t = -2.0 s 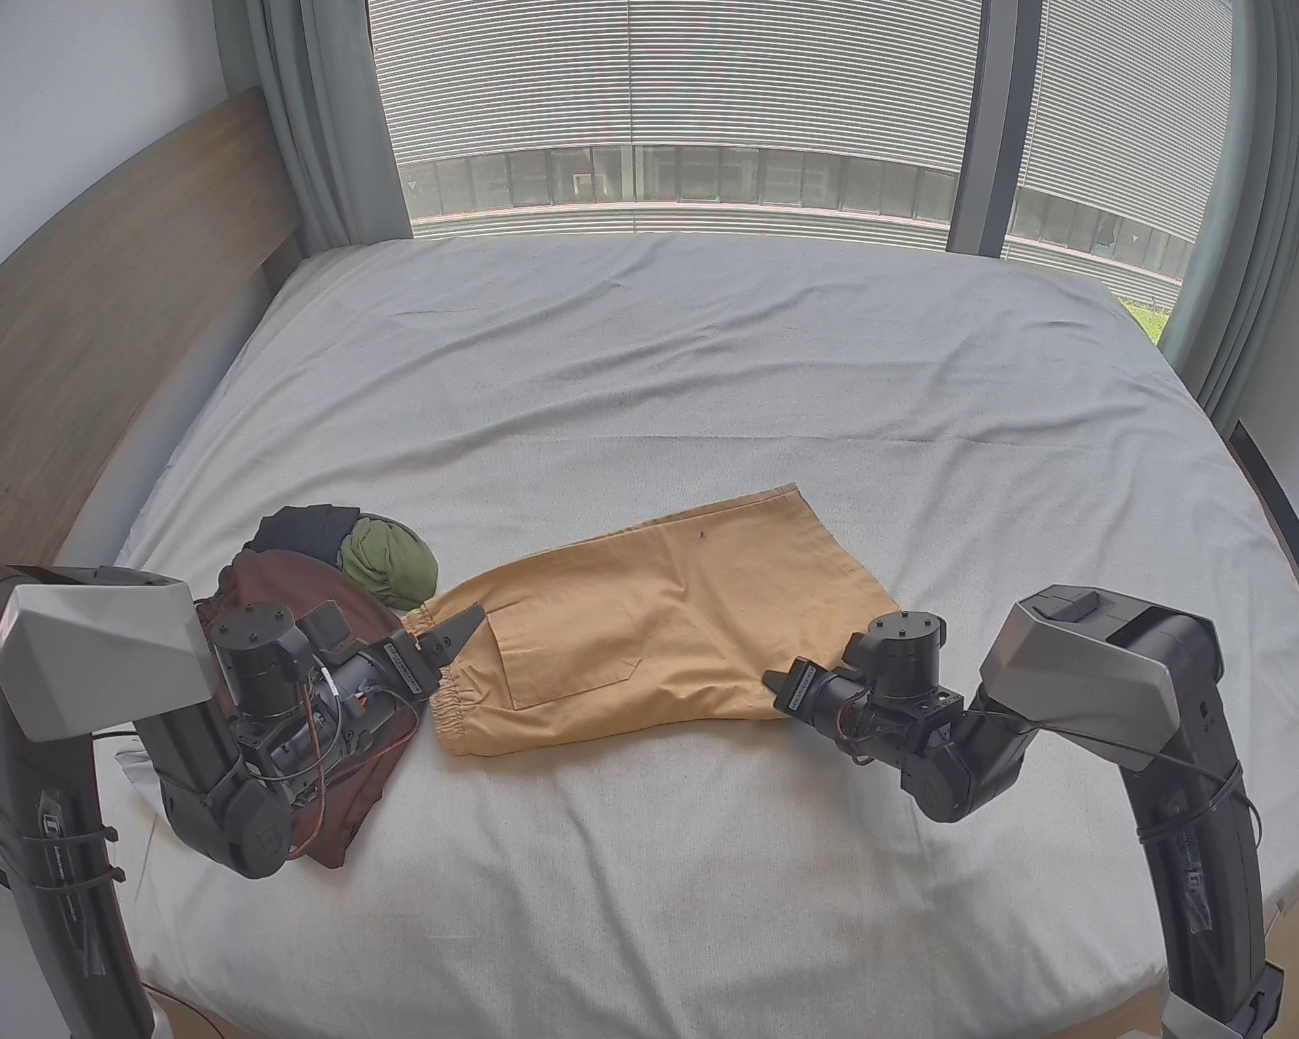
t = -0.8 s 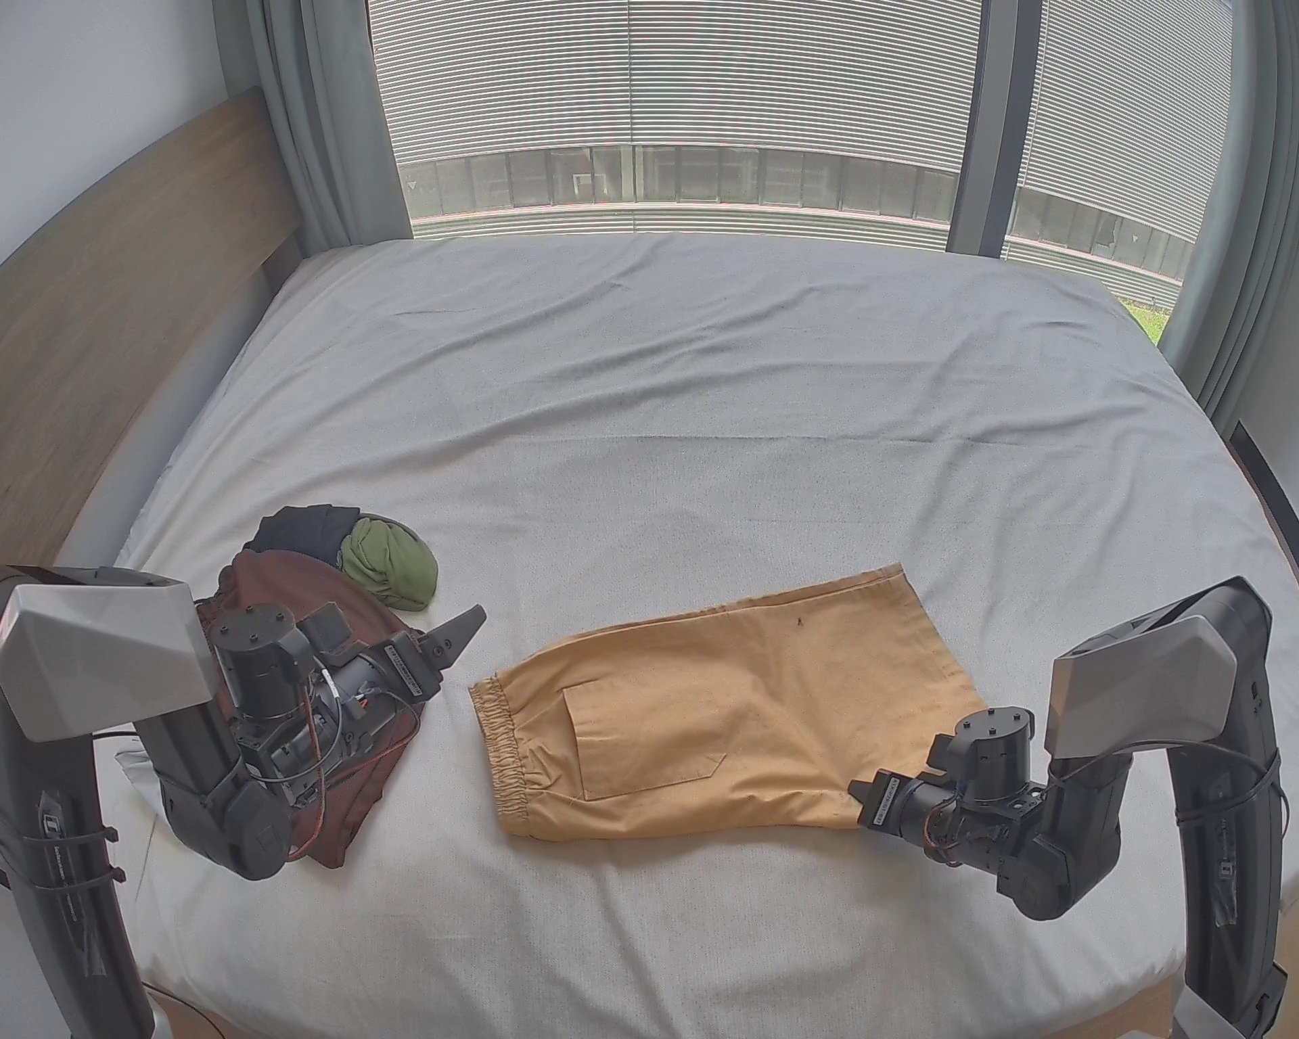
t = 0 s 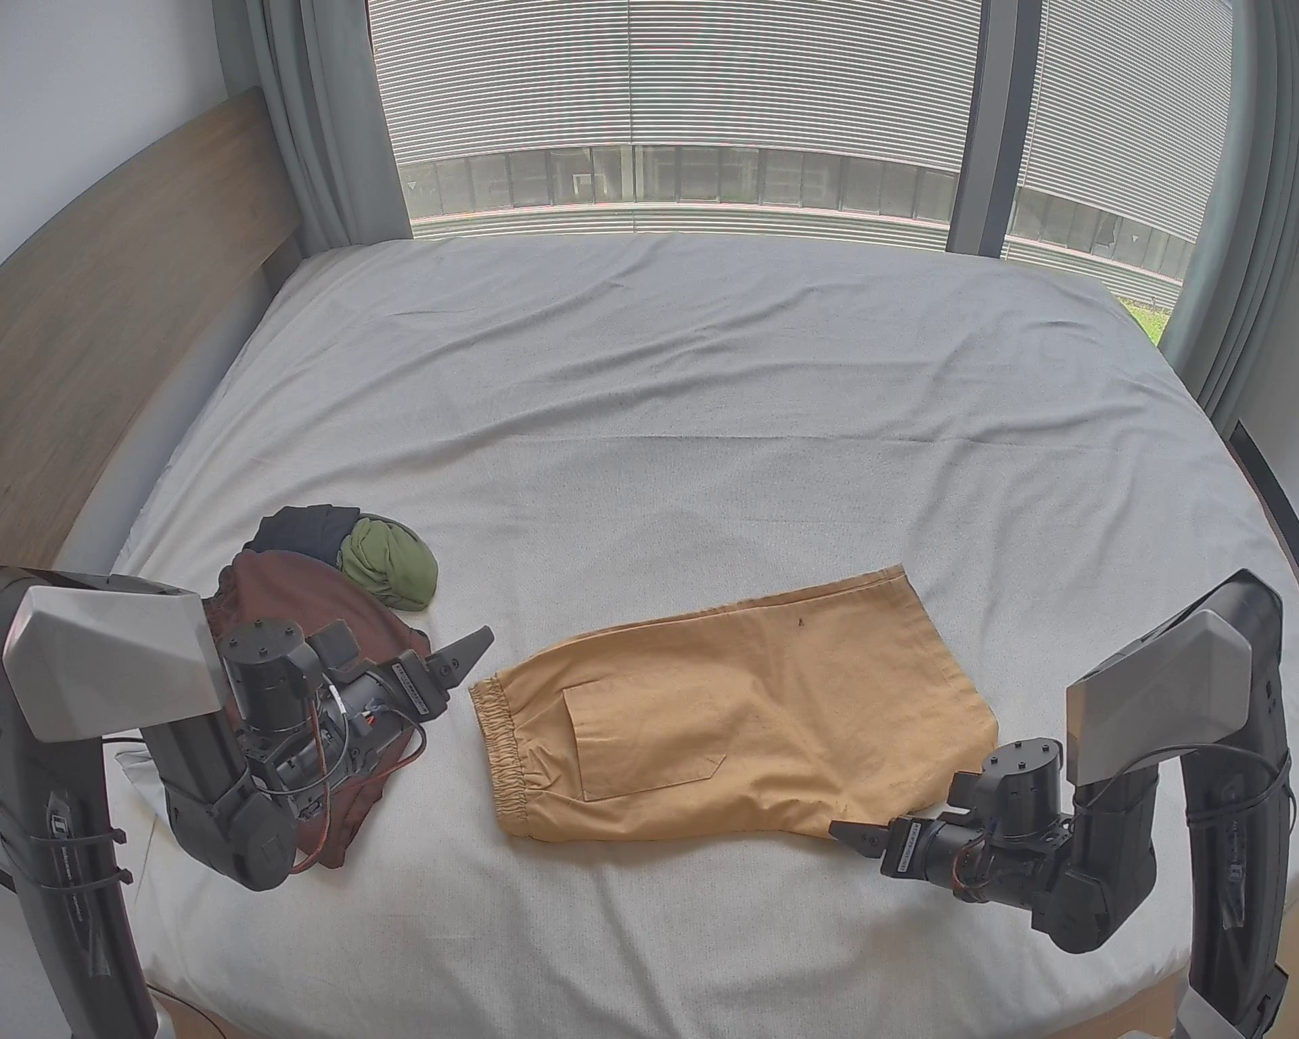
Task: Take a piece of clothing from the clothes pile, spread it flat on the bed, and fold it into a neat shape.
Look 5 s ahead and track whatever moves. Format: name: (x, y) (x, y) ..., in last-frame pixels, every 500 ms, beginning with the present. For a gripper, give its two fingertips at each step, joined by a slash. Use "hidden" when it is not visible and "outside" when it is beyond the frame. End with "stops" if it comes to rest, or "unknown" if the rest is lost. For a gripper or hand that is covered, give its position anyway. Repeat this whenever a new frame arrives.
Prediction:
tan shorts: (739, 716) (739, 716) (739, 716) (739, 716) (739, 716) (739, 716) (739, 716) (733, 716) (723, 716) (706, 717) (676, 721)
robot's left gripper: (421, 656)/(486, 631) (444, 696)/(506, 666) (457, 718)/(516, 685) (474, 743)/(530, 707) (486, 751)/(543, 716) (502, 758)/(559, 725) (527, 749)/(581, 712) (541, 740)/(570, 719) (533, 728)/(540, 723) (509, 720)/(515, 715) (474, 721)/(480, 716)
robot's right gripper: (835, 820)/(904, 829) (848, 778)/(916, 786) (813, 664)/(874, 690) (807, 650)/(866, 679) (808, 658)/(867, 686) (806, 659)/(865, 687) (801, 668)/(861, 695) stops

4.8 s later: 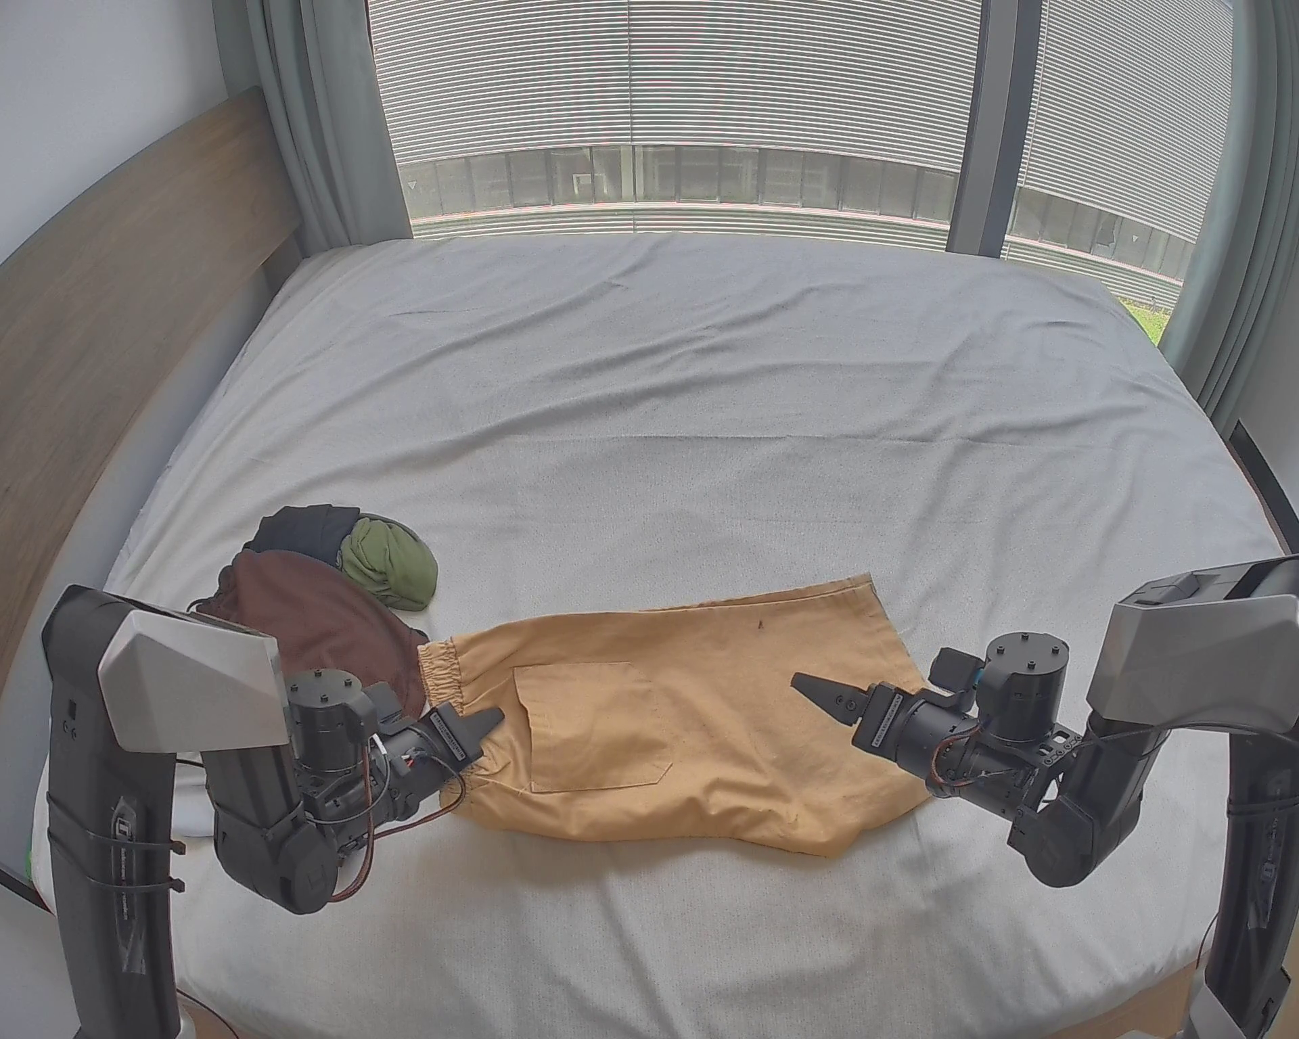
tan shorts: (690, 718) (656, 724) (664, 724) (673, 723) (686, 720) (708, 716) (727, 714) (738, 716) (749, 718) (759, 720) (762, 723)
robot's left gripper: (490, 715)/(497, 710) (446, 719)/(452, 714) (438, 708)/(444, 703) (479, 693)/(486, 688) (520, 673)/(527, 669) (569, 643)/(576, 638) (615, 631)/(622, 627) (660, 638)/(668, 634) (710, 643)/(718, 638) (758, 647)/(766, 642) (772, 657)/(780, 652)
robot's right gripper: (799, 674)/(858, 699) (798, 675)/(857, 700) (797, 674)/(857, 700) (801, 665)/(860, 691) (805, 656)/(864, 683) (811, 650)/(869, 677) (832, 625)/(888, 656) (853, 604)/(906, 637) (881, 585)/(929, 621) (889, 578)/(937, 615) (891, 574)/(938, 611)

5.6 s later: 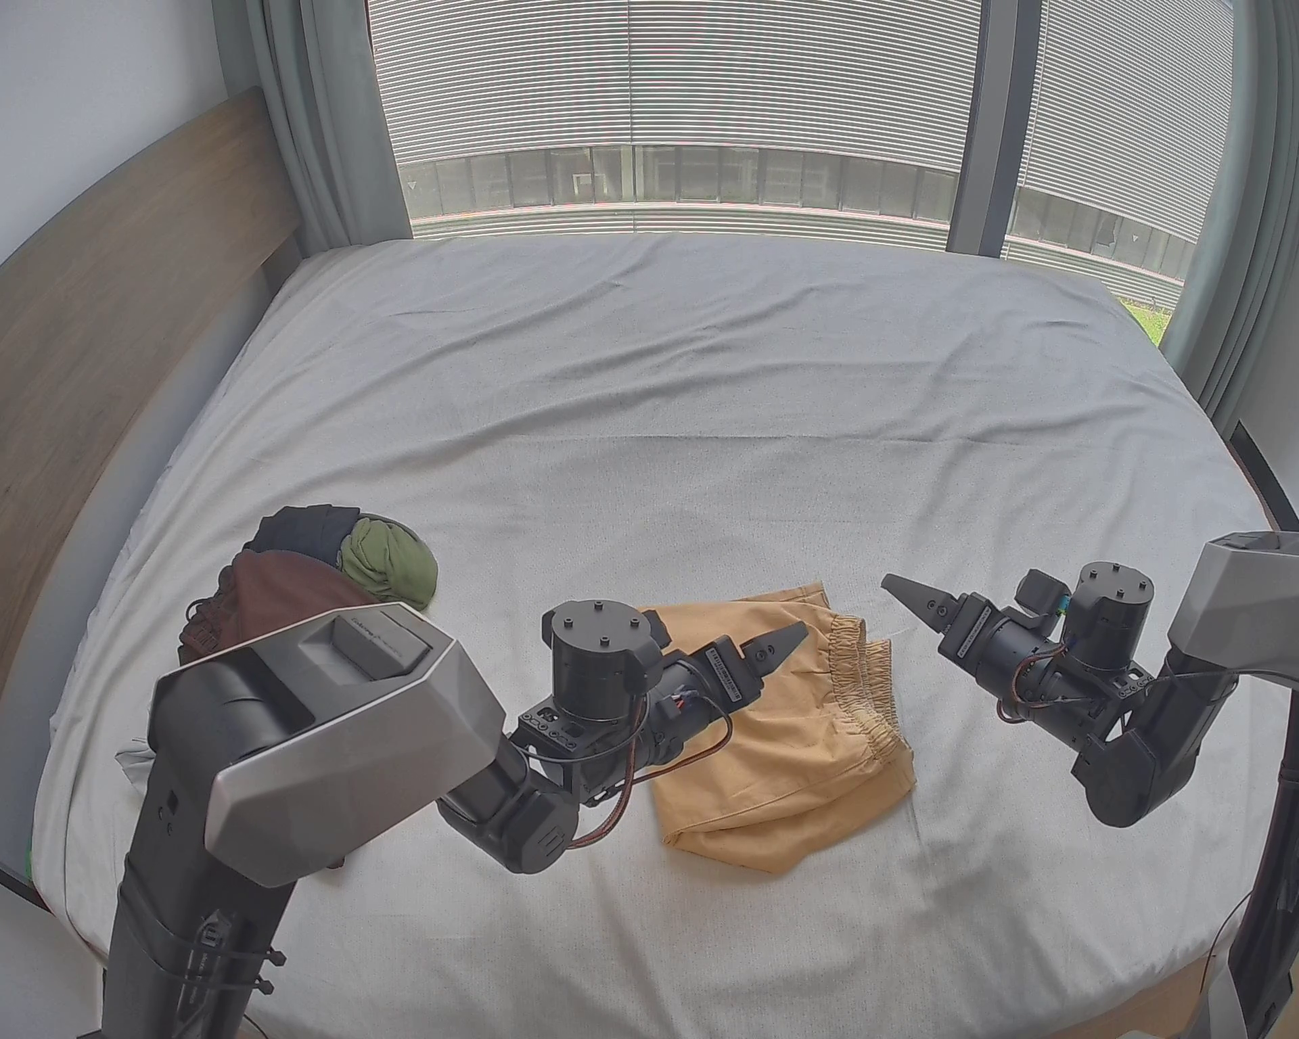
robot's left gripper: (729, 664)/(801, 626) (675, 676)/(751, 647) (565, 680)/(637, 658) (500, 672)/(567, 650) (496, 674)/(562, 651) (499, 683)/(565, 661) (500, 690)/(567, 668) stops
robot's right gripper: (890, 576)/(937, 613) (879, 611)/(929, 646) (870, 675)/(925, 709) (857, 711)/(915, 742) (869, 729)/(876, 733) (884, 741)/(891, 743) (876, 739)/(898, 747) (869, 730)/(932, 745) (853, 737)/(913, 752) (820, 739)/(876, 758) (808, 735)/(862, 755)

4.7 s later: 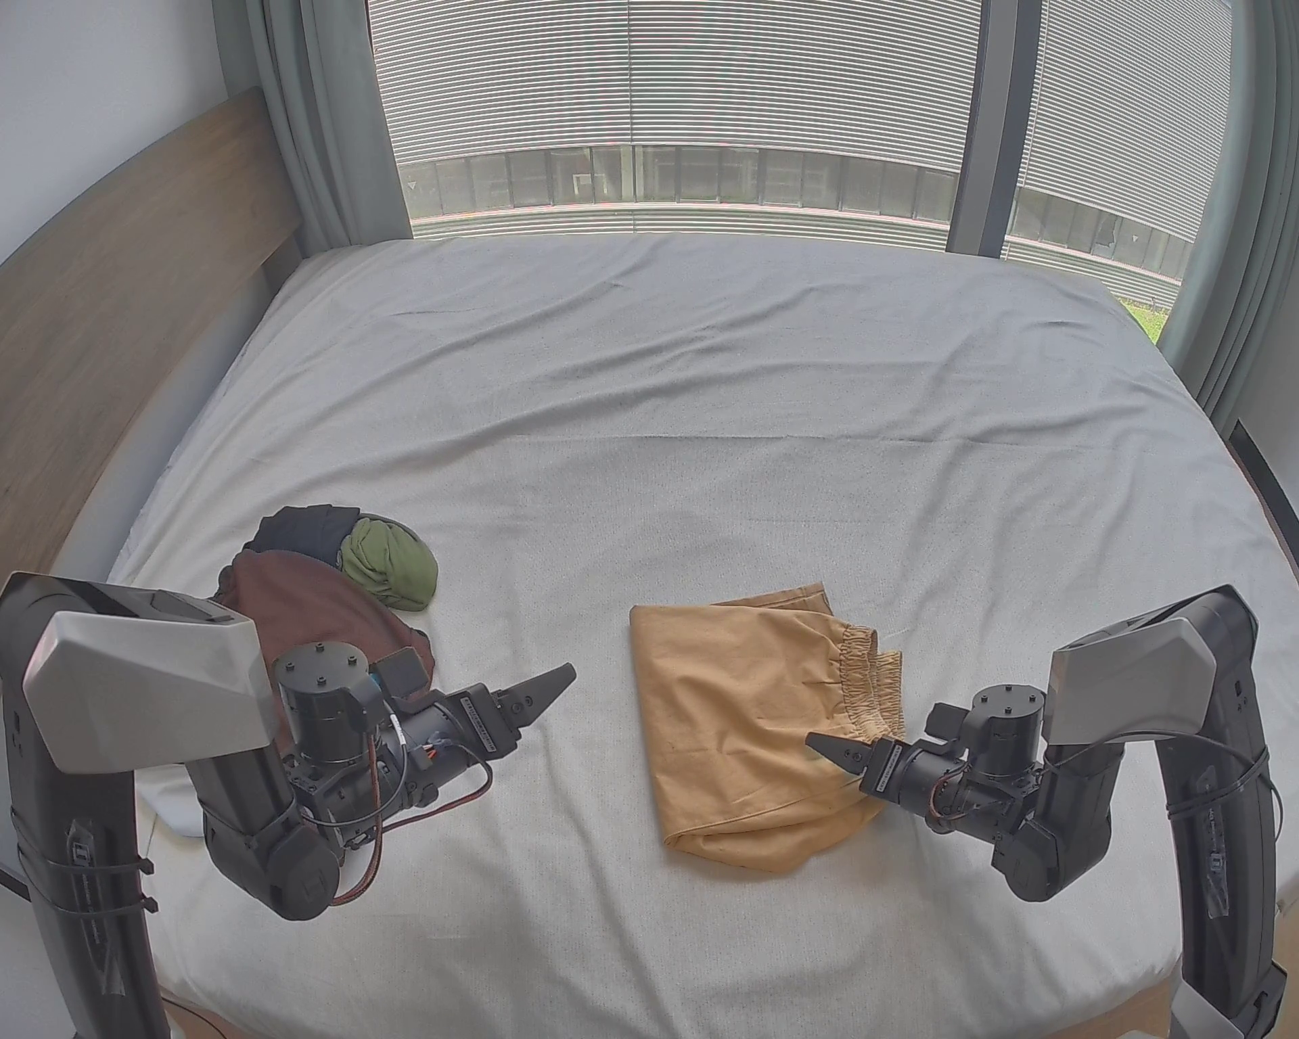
tan shorts: (761, 726) (760, 726) (759, 726) (757, 725) (753, 721) (751, 709) (755, 673) (756, 618) (745, 570) (723, 534) (698, 518)
robot's left gripper: (501, 692)/(569, 670) (494, 686)/(565, 672) (473, 686)/(553, 696) (432, 685)/(512, 714) (431, 683)/(511, 717) (427, 679)/(506, 711) (426, 681)/(506, 713) (427, 685)/(507, 717) stops
robot's right gripper: (811, 733)/(866, 753) (808, 735)/(862, 755) (831, 745)/(843, 749) (828, 749)/(840, 753) (819, 741)/(831, 745) (810, 701)/(821, 705) (798, 626)/(808, 629) (789, 567)/(799, 571) (781, 505)/(791, 511) (755, 463)/(765, 471) (723, 448)/(734, 456)

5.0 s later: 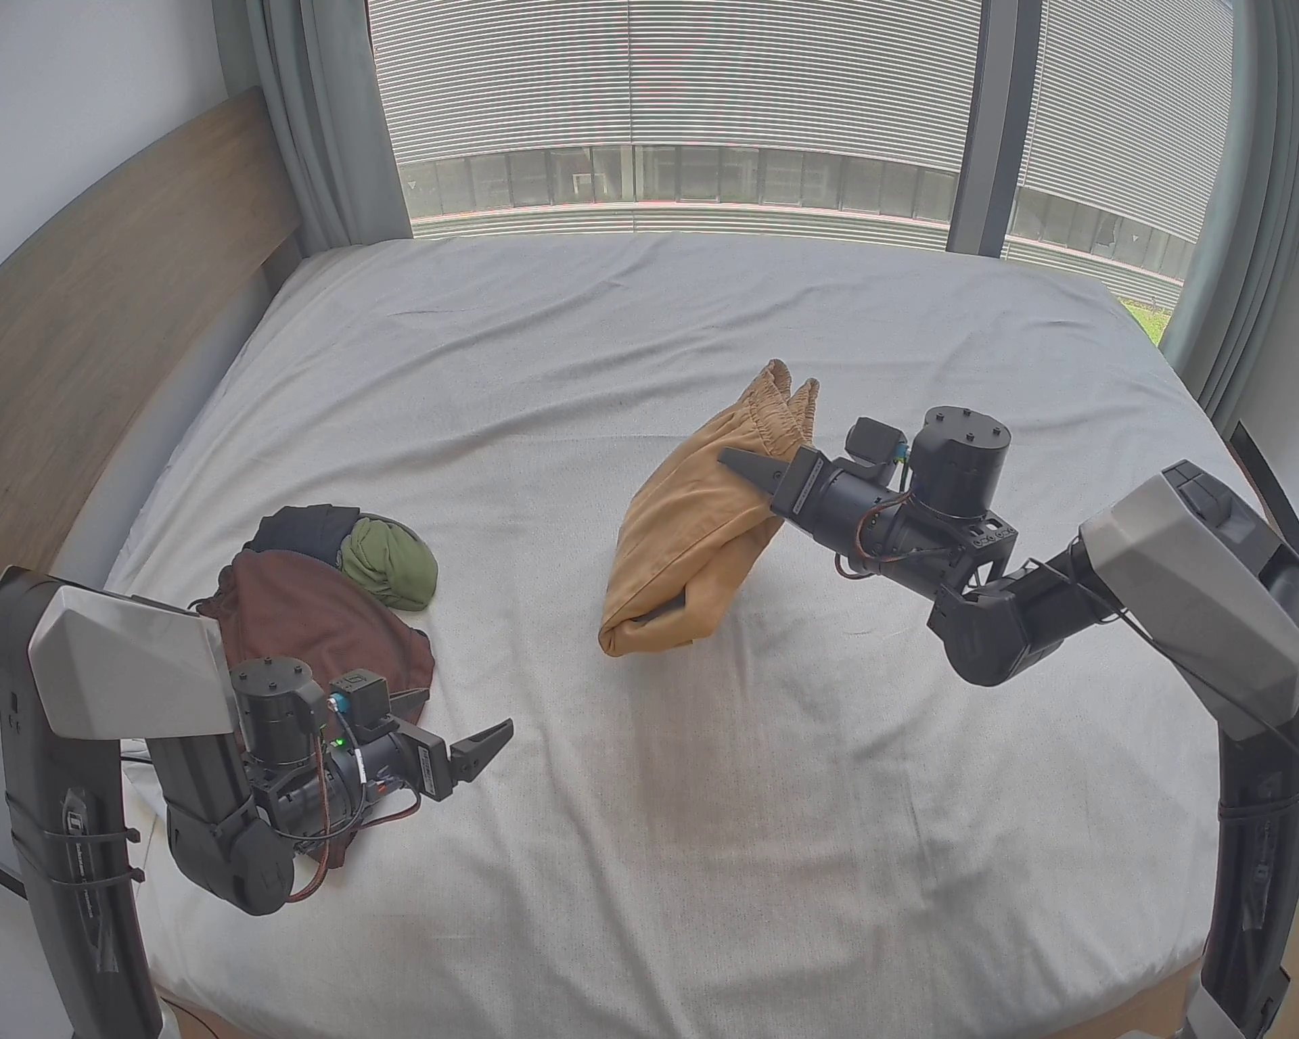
tan shorts: (700, 519) (685, 535) (676, 570) (687, 585) (698, 599) (706, 609) stops
robot's left gripper: (428, 691)/(508, 723) (426, 696)/(506, 727) (426, 698)/(505, 730) (426, 698)/(506, 730) (427, 698)/(506, 730) (427, 697)/(506, 729) (426, 695)/(506, 727) (427, 696)/(506, 727) (428, 692)/(507, 720) (414, 634)/(501, 667) (309, 633)/(402, 690)
robot's right gripper: (725, 450)/(736, 458) (681, 441)/(693, 448) (714, 515)/(725, 521) (737, 577)/(748, 582) (742, 594)/(758, 601) (803, 539)/(853, 564) (753, 489)/(806, 514) (722, 577)/(779, 594) (731, 581)/(788, 599) (861, 549)/(927, 553) (1119, 563)/(1162, 548)

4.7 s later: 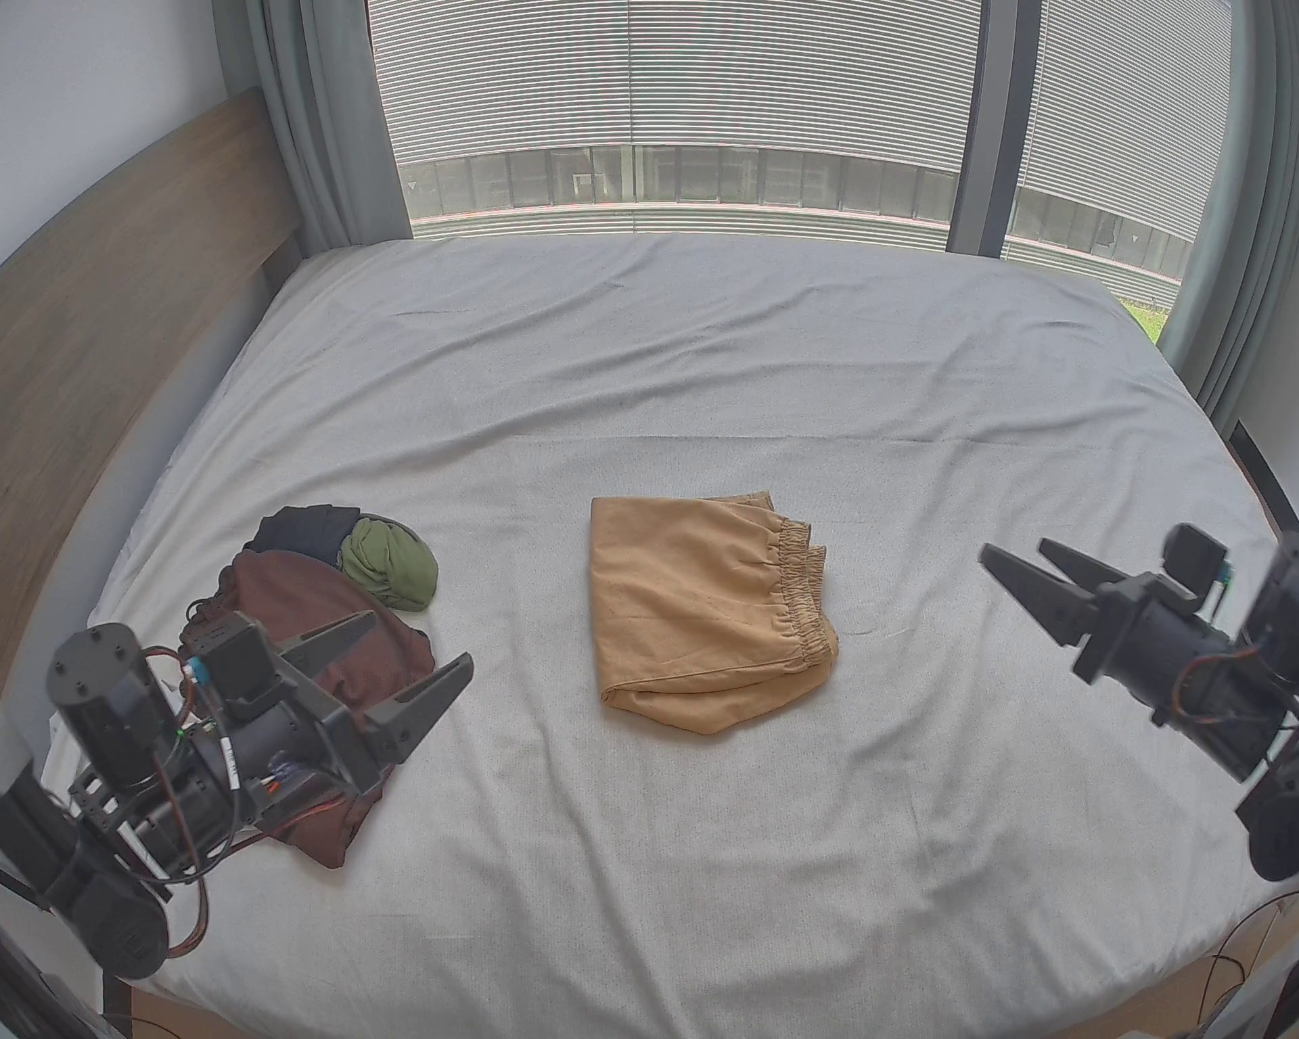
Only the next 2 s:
robot's left gripper: (375, 615)/(466, 659) (274, 655)/(364, 717) (205, 777)/(282, 871) (132, 880)/(213, 984) (62, 862)/(153, 926)
robot's right gripper: (986, 543)/(1042, 538) (1183, 598)/(1217, 573) (1252, 750)/(1281, 703) (1276, 815)/outside (1234, 858)/(1298, 817)

